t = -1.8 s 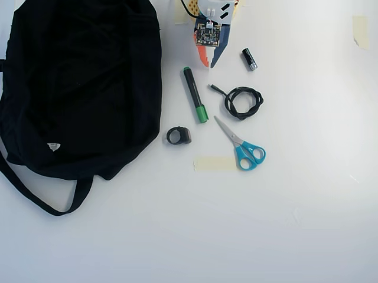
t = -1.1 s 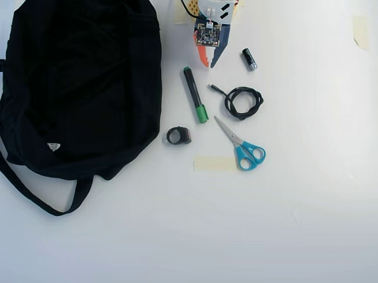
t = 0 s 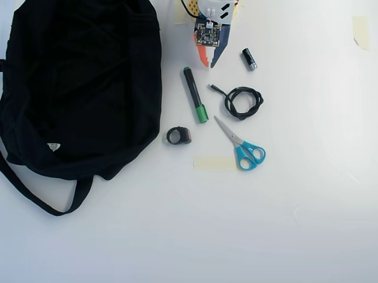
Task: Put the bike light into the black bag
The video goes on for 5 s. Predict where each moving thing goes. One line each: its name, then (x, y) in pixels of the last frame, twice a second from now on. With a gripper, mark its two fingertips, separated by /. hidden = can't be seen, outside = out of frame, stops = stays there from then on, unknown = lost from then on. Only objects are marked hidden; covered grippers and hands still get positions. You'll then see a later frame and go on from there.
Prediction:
gripper: (212, 65)/(212, 65) (212, 65)/(212, 65) (223, 88)/(223, 88) (235, 138)/(235, 138) (243, 176)/(243, 176) (242, 178)/(242, 178) (241, 177)/(241, 177) (233, 166)/(233, 166) (206, 137)/(206, 137) (197, 138)/(193, 142) (194, 139)/(188, 144)

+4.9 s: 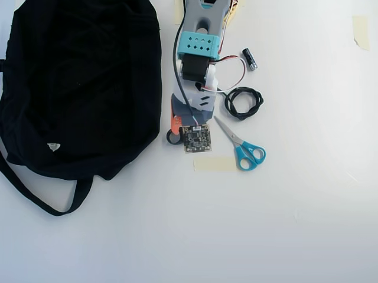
black bike light with ring strap: (179, 136) (179, 136) (179, 136) (179, 136) (179, 136) (180, 136) (181, 137) (186, 130) (192, 103) (200, 66) (180, 49)
gripper: (195, 139)/(188, 145) (194, 139)/(190, 141) (195, 135)/(186, 142) (196, 137)/(187, 145) (197, 141)/(188, 149) (197, 145)/(189, 151) (197, 145)/(193, 148) (196, 142)/(192, 145) (204, 125)/(201, 128) (209, 73)/(205, 75) (195, 70)/(190, 71)

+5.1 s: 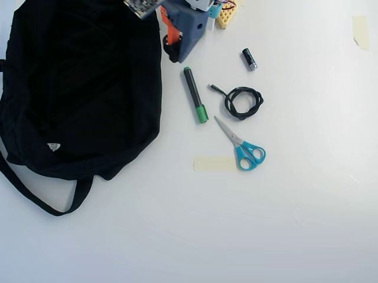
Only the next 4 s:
black bike light with ring strap: (172, 48) (83, 45) (85, 56) (87, 65) stops
gripper: (178, 67)/(173, 67) (81, 51)/(76, 48) (72, 46)/(54, 36) (195, 57)/(195, 57) (235, 69)/(235, 69) (220, 69)/(220, 69) (219, 65)/(219, 65) stops

